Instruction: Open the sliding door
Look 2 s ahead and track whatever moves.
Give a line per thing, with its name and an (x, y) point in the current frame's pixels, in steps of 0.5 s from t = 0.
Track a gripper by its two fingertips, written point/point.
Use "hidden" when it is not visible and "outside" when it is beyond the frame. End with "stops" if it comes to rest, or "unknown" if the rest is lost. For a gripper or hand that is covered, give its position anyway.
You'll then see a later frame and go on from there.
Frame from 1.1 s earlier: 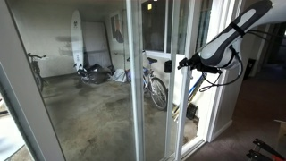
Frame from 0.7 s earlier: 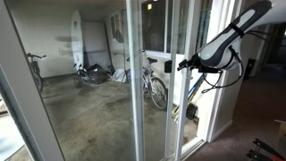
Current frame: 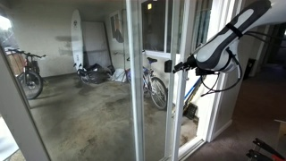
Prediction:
white-framed sliding glass door: (106, 83) (95, 86) (87, 88) stops
gripper: (183, 72)/(173, 72) (176, 75)/(166, 77) (170, 77)/(160, 80) (172, 82)/(162, 85) (181, 84)/(172, 87)

